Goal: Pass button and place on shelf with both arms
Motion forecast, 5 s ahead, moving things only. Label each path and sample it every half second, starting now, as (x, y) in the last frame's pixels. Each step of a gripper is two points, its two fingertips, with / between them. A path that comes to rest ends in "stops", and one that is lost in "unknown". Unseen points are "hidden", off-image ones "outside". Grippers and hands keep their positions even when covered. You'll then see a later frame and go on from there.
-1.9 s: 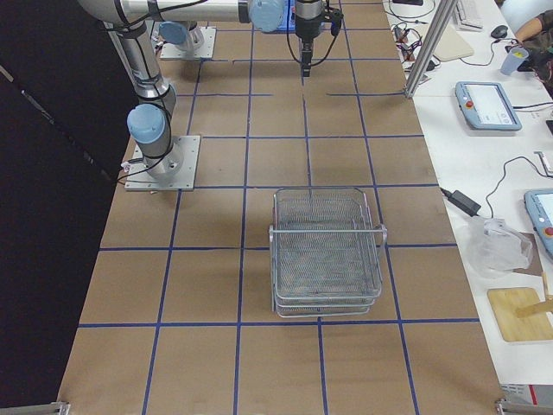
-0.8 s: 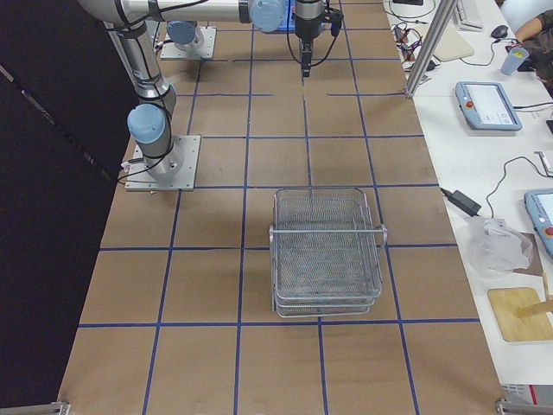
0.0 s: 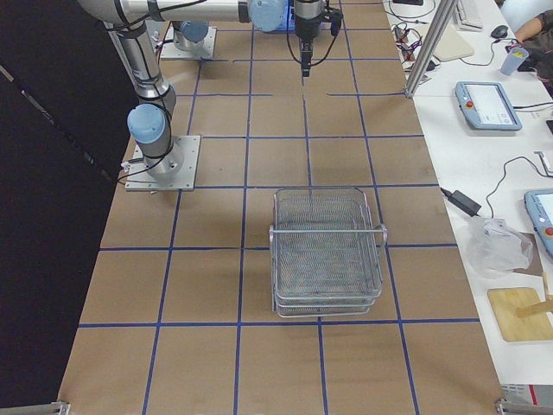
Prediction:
robot's left gripper: (297, 6)/(294, 14) (297, 6)/(293, 14) (299, 7)/(296, 15) (297, 12)/(296, 16) (296, 11)/(295, 13) (296, 11)/(295, 11) (296, 18)/(298, 15) (296, 24)/(300, 17) (293, 9)/outside (288, 7)/outside (287, 6)/outside
robot's right gripper: (307, 59)/(306, 76) (307, 59)/(306, 76) (307, 59)/(305, 77) (305, 60)/(303, 77) (304, 61)/(302, 78) (303, 54)/(302, 72) (304, 57)/(303, 75) (301, 54)/(303, 72) (291, 34)/(303, 53) (273, 24)/(294, 37) (262, 13)/(287, 20)

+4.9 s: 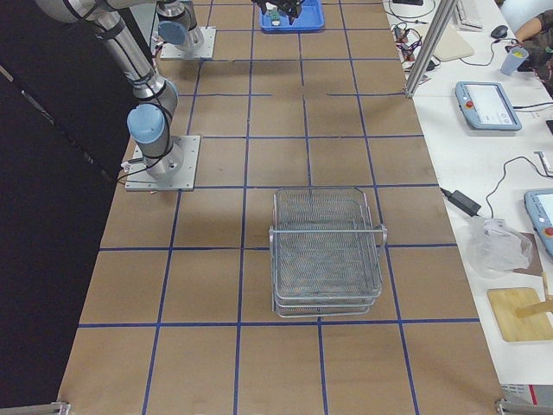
red-capped push button with blue base: hidden hidden (282, 7) (280, 7) (278, 8) (275, 9) (282, 26) (290, 44) (299, 72) (313, 141) (322, 182)
robot's left gripper: (287, 6)/outside (287, 6)/outside (286, 7)/outside (282, 7)/outside (278, 5)/outside (277, 5)/outside (276, 6)/outside (275, 11)/outside (276, 12)/(281, 5) (275, 1)/(275, 7) outside
robot's right gripper: (266, 14)/(291, 23) (256, 12)/(282, 16) (260, 9)/(287, 13) (266, 9)/(292, 14) (265, 9)/(291, 14) (268, 12)/(286, 15) (271, 14)/(283, 16) (273, 22)/(285, 25) (297, 79)/(308, 83) (312, 148)/(324, 152) (312, 198)/(324, 203)

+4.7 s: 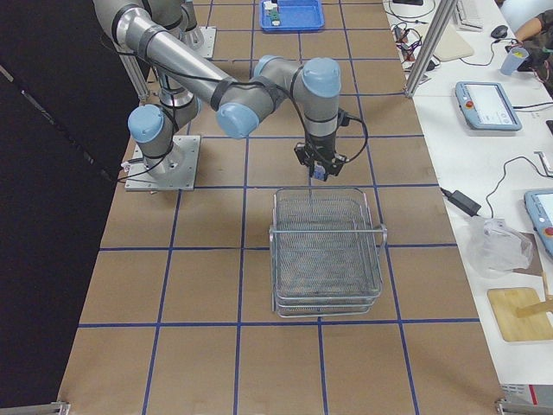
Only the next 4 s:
red-capped push button with blue base: (320, 171) (324, 190) (329, 209) stops
robot's right gripper: (312, 177)/(325, 182) (315, 208)/(327, 213) (310, 203)/(334, 214) (300, 161)/(322, 175) (284, 101)/(301, 115) (273, 56)/(284, 72) (286, 40)/(291, 57) (297, 46)/(299, 62) (298, 55)/(299, 71)

